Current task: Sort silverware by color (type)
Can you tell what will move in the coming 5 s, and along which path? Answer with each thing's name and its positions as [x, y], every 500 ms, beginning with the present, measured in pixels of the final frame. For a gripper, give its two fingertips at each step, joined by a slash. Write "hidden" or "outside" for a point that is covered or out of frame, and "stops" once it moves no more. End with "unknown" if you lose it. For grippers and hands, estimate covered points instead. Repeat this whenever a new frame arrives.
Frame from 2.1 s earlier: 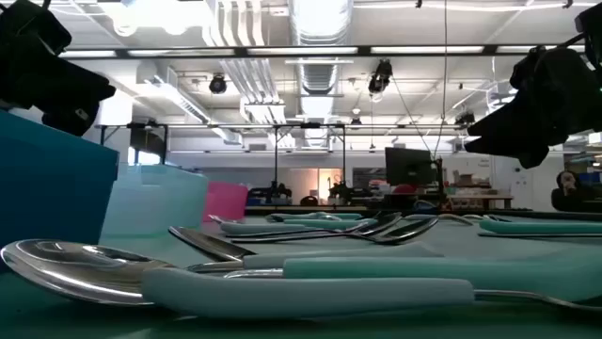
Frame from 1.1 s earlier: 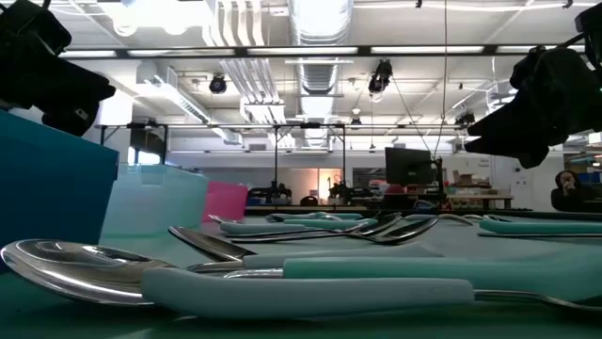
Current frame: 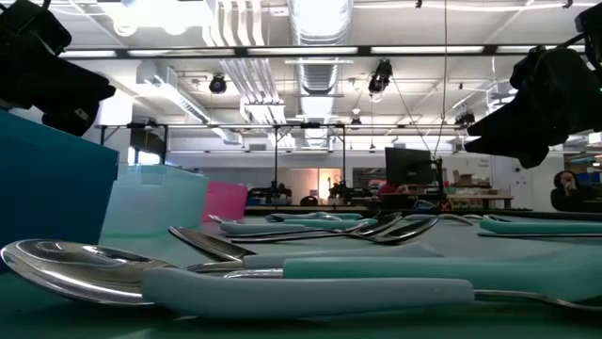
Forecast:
robot's right gripper: [469, 138]/[466, 151] [469, 138]/[466, 151] [468, 138]/[466, 151] [468, 138]/[466, 151] [466, 138]/[465, 151] [464, 138]/[465, 151] [451, 106]/[453, 122] [441, 92]/[447, 104] [443, 118]/[456, 124] [432, 164]/[445, 166] [433, 199]/[446, 198]

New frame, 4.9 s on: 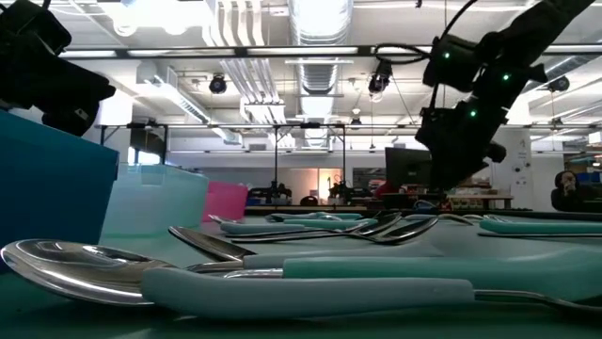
metal spoon with dark handle: [442, 218] [442, 218] [442, 218] [445, 216] [433, 211] [434, 216] [435, 218] [435, 218] [435, 218] [433, 218] [419, 202]
robot's left gripper: [112, 90]/[107, 85] [112, 90]/[107, 85] [112, 90]/[107, 85] [112, 90]/[107, 85] [112, 90]/[107, 85] [112, 90]/[107, 85] [116, 77]/[112, 71] [132, 81]/[130, 77] [136, 78]/[134, 73] [142, 66]/[141, 60] [149, 63]/[149, 57]
robot's right gripper: [431, 194]/[444, 193] [439, 213]/[452, 209] [440, 228]/[453, 222] [442, 221]/[443, 221] [432, 201]/[432, 201] [426, 189]/[426, 189] [427, 194]/[428, 194] [428, 208]/[438, 210] [425, 226]/[432, 226] [429, 247]/[430, 247] [411, 206]/[411, 206]

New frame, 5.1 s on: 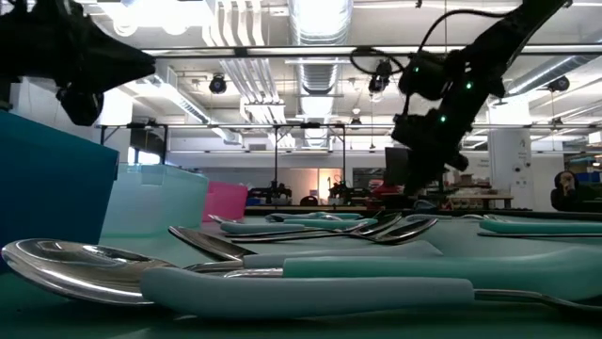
metal spoon with dark handle: [416, 199] [387, 144] [370, 121] [356, 102] [356, 98] [357, 96] [336, 119] [306, 178] [311, 214] stops
robot's left gripper: [156, 67]/[155, 62] [227, 57]/[229, 50] [297, 90]/[305, 82] [309, 75]/[316, 65] [314, 69]/[320, 60] [322, 60]/[322, 60] [321, 62]/[321, 62] [310, 78]/[310, 78] [309, 158]/[310, 158] [305, 174]/[309, 171] [306, 173]/[310, 168]
robot's right gripper: [406, 193]/[406, 193] [369, 142]/[369, 142] [348, 108]/[348, 108] [342, 95]/[342, 95] [341, 92]/[341, 92] [339, 88]/[339, 88] [339, 87]/[339, 87] [341, 93]/[342, 93] [363, 132]/[367, 131] [421, 178]/[428, 175] [437, 200]/[446, 199]

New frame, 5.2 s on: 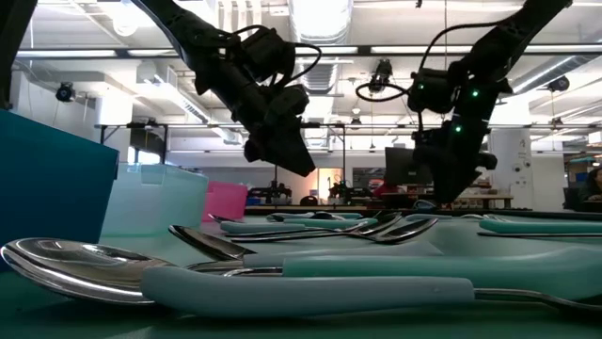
fork with light blue handle: [444, 218] [444, 218] [444, 218] [427, 201] [371, 142] [347, 113] [342, 105] [343, 106] [316, 123] [253, 147] [225, 138]
robot's left gripper: [305, 173]/[309, 169] [304, 174]/[309, 170] [303, 175]/[307, 171] [325, 155]/[329, 150] [322, 113]/[324, 104] [338, 116]/[340, 107] [346, 106]/[348, 99] [347, 103]/[347, 102] [324, 125]/[324, 124] [255, 156]/[256, 155] [229, 134]/[230, 134]
robot's right gripper: [438, 207]/[446, 206] [432, 222]/[437, 219] [440, 235]/[441, 235] [411, 198]/[411, 198] [350, 125]/[351, 126] [333, 100]/[334, 101] [328, 91]/[328, 92] [329, 90]/[329, 94] [350, 98]/[354, 105] [375, 123]/[377, 129] [376, 139]/[379, 143]

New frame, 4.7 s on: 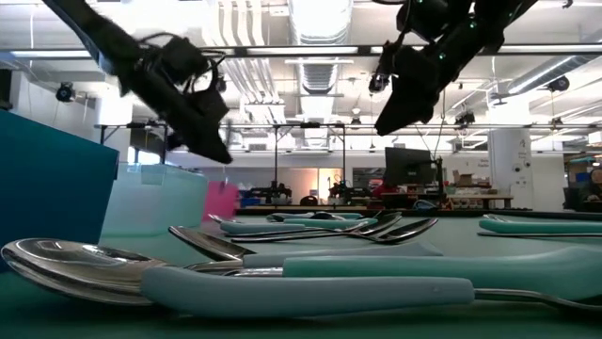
metal spoon with dark handle: [313, 216] [313, 216] [313, 216] [313, 216] [313, 216] [313, 216] [313, 216] [313, 216] [317, 214] [318, 199] [306, 159]
fork with light blue handle: [224, 154] [226, 127] hidden hidden hidden hidden hidden hidden hidden hidden hidden
utensil with pale blue handle: [299, 217] [299, 217] [299, 217] [299, 217] [299, 217] [299, 217] [299, 217] [299, 217] [299, 217] [285, 216] [283, 216]
robot's left gripper: [225, 162]/[226, 161] [225, 133]/[226, 132] [179, 175]/[181, 176] [193, 159]/[200, 160] [222, 125]/[227, 121] [225, 98]/[227, 91] [213, 87]/[213, 78] [207, 83]/[207, 74] [201, 82]/[200, 73] [195, 94]/[195, 84] [215, 92]/[212, 78]
robot's right gripper: [376, 131]/[378, 136] [378, 140]/[381, 145] [379, 141]/[381, 145] [373, 144]/[379, 149] [346, 171]/[353, 176] [317, 194]/[327, 197] [311, 201]/[321, 203] [312, 218]/[323, 220] [312, 222]/[316, 223] [308, 205]/[308, 205] [279, 144]/[279, 144]

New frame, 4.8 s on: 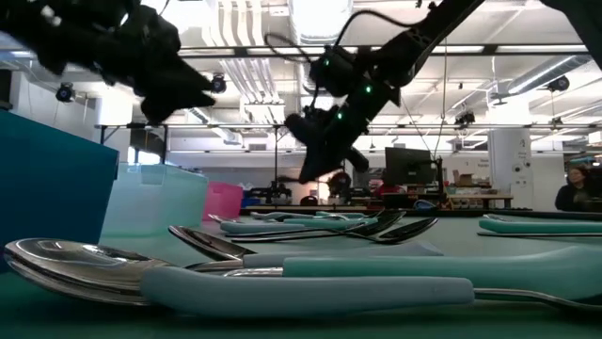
metal spoon with dark handle: [315, 182] [293, 125] [270, 69] [262, 47] [262, 47] [262, 47] [256, 50] [250, 53] [242, 67] [212, 92] [149, 117]
robot's left gripper: [215, 100]/[214, 88] [225, 94]/[224, 80] [256, 80]/[256, 67] [270, 70]/[268, 56] [262, 64]/[259, 49] [270, 53]/[267, 39] [271, 51]/[270, 50] [265, 55]/[264, 55] [249, 72]/[249, 72] [240, 110]/[240, 110] [133, 129]/[133, 129]
robot's right gripper: [299, 180]/[299, 180] [254, 79]/[254, 79] [243, 39]/[243, 39] [242, 34]/[242, 35] [243, 36]/[243, 36] [243, 36]/[243, 36] [243, 37]/[243, 37] [250, 43]/[251, 50] [289, 39]/[289, 52] [294, 56]/[294, 68] [305, 74]/[305, 85]

